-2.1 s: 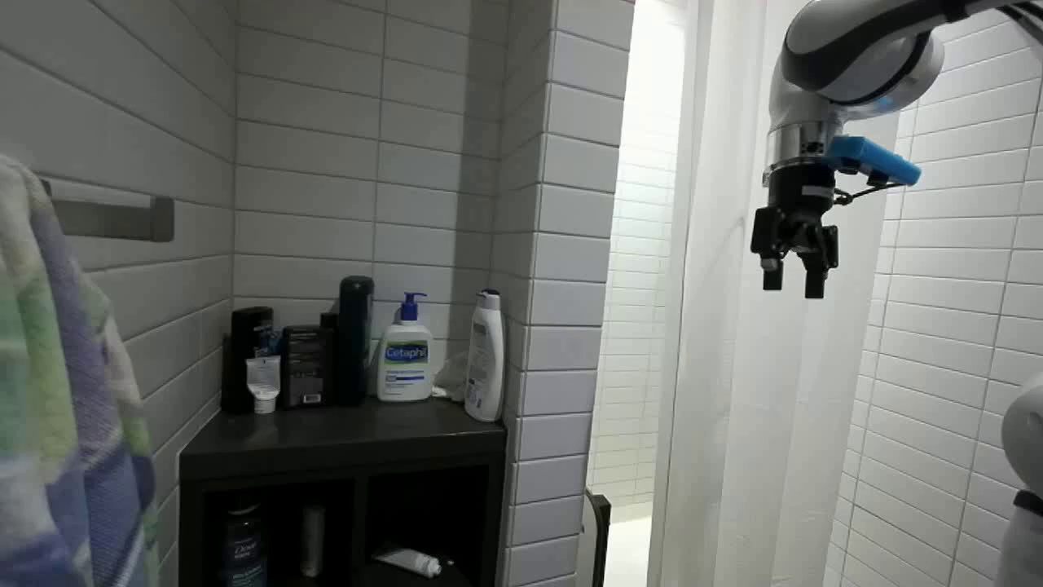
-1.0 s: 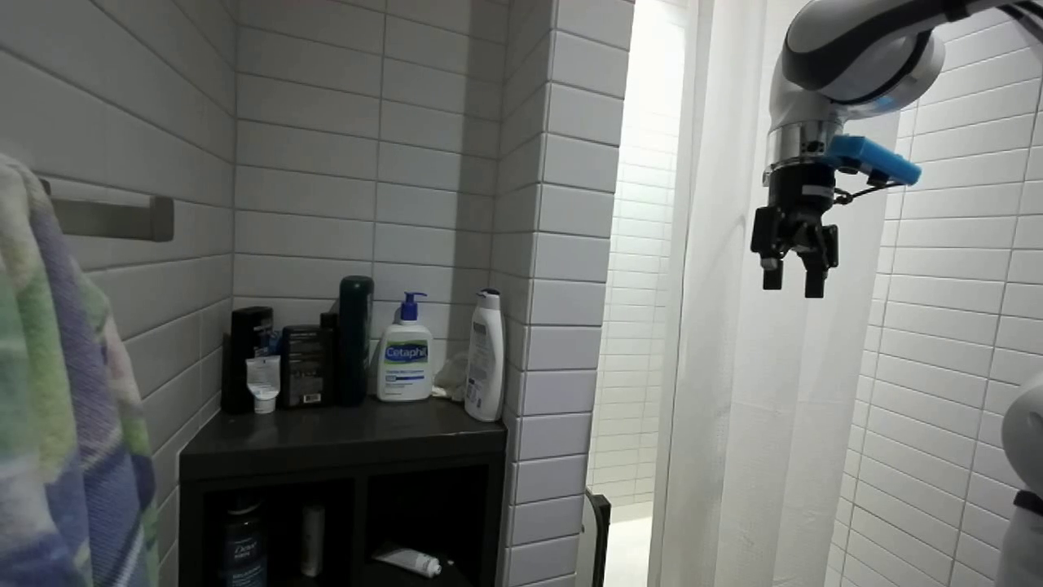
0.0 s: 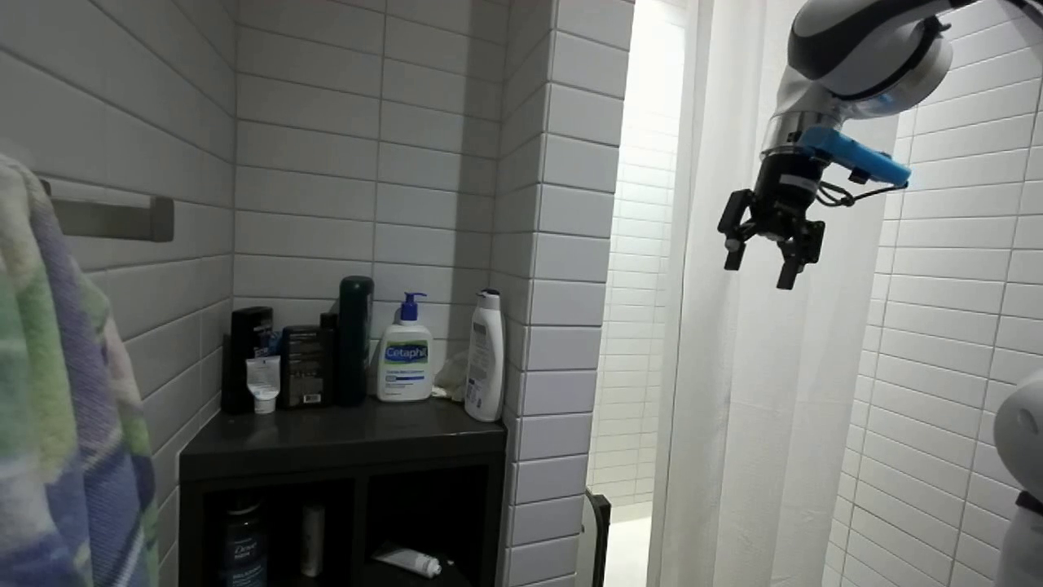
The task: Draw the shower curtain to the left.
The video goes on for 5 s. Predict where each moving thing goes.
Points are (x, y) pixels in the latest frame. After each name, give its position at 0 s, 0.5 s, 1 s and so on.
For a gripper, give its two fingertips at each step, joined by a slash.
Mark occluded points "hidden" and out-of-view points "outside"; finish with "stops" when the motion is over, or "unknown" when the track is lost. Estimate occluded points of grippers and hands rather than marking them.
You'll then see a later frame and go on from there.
gripper: (779, 292)/(730, 275) (753, 283)/(700, 263) (743, 267)/(694, 244) (744, 261)/(701, 233) (731, 259)/(694, 228) (712, 261)/(675, 229) (713, 261)/(675, 229) (713, 261)/(675, 228) (713, 261)/(675, 228) (713, 261)/(675, 229) (739, 255)/(703, 221)

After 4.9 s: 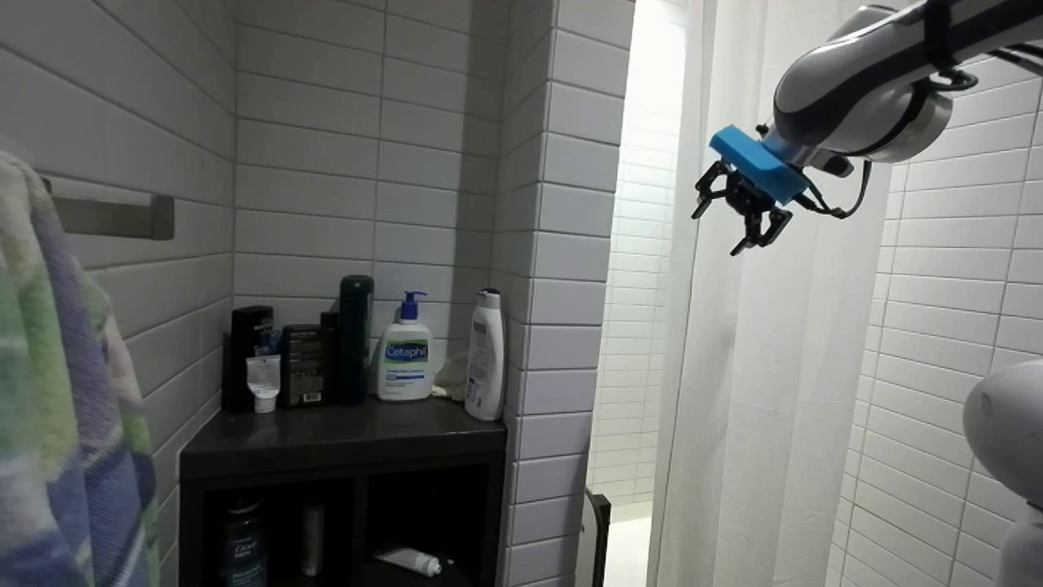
gripper: (728, 257)/(692, 224) (773, 243)/(740, 207) (805, 230)/(780, 192) (822, 220)/(809, 185) (844, 219)/(842, 188) (862, 215)/(874, 189) (839, 213)/(855, 194) (834, 222)/(853, 209) (839, 215)/(862, 207) (834, 207)/(859, 202) (832, 203)/(858, 202)

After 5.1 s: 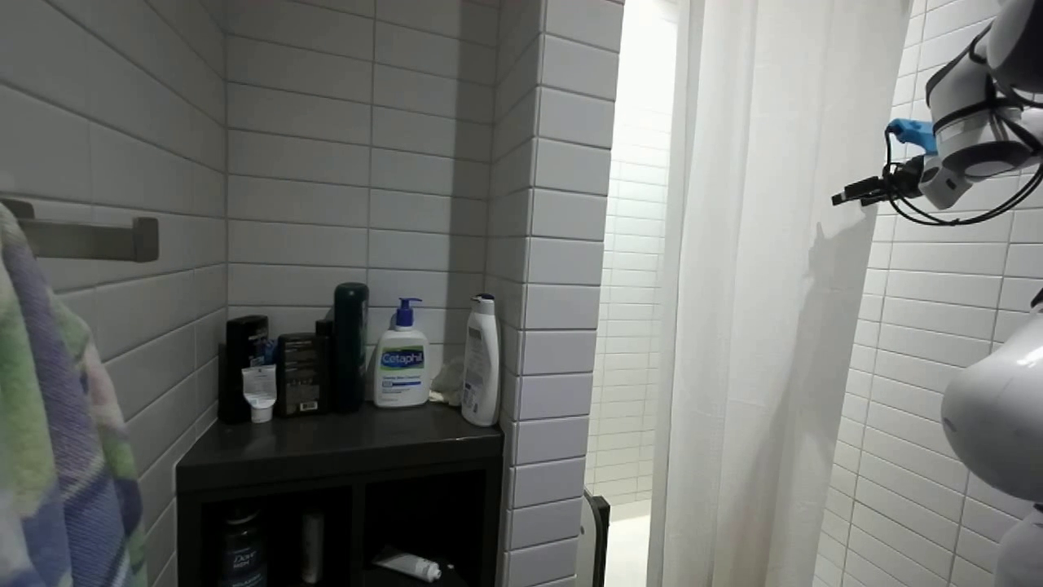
white shower curtain: (771, 284) (771, 284) (771, 284) (771, 284) (771, 284) (769, 284) (768, 284) (763, 284) (757, 284) (753, 284) (724, 285)
gripper: (832, 203)/(860, 202) (840, 206)/(873, 209) (846, 211)/(883, 213) (842, 209)/(878, 210) (844, 213)/(880, 213) (851, 221)/(867, 220) (856, 221)/(857, 221) (834, 217)/(835, 216) (827, 217)/(827, 216) (822, 216)/(822, 216) (755, 200)/(755, 200)

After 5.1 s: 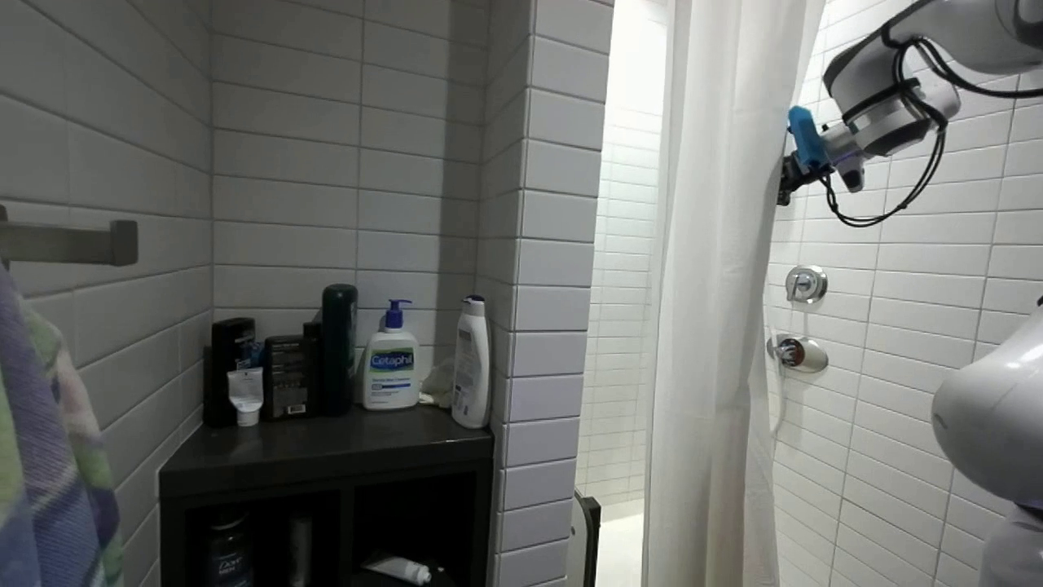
white shower curtain: (720, 285) (663, 290) (630, 297) (625, 298) (627, 294) (629, 291) (635, 293) (642, 297) (654, 296) (647, 293) (644, 290)
gripper: (744, 198)/(744, 197) (665, 180)/(665, 179) (621, 172)/(621, 171) (628, 178)/(625, 172) (628, 182)/(624, 170) (651, 199)/(639, 170) (684, 213)/(662, 173) (726, 237)/(690, 203) (746, 255)/(703, 226) (798, 284)/(734, 262) (834, 282)/(764, 268)

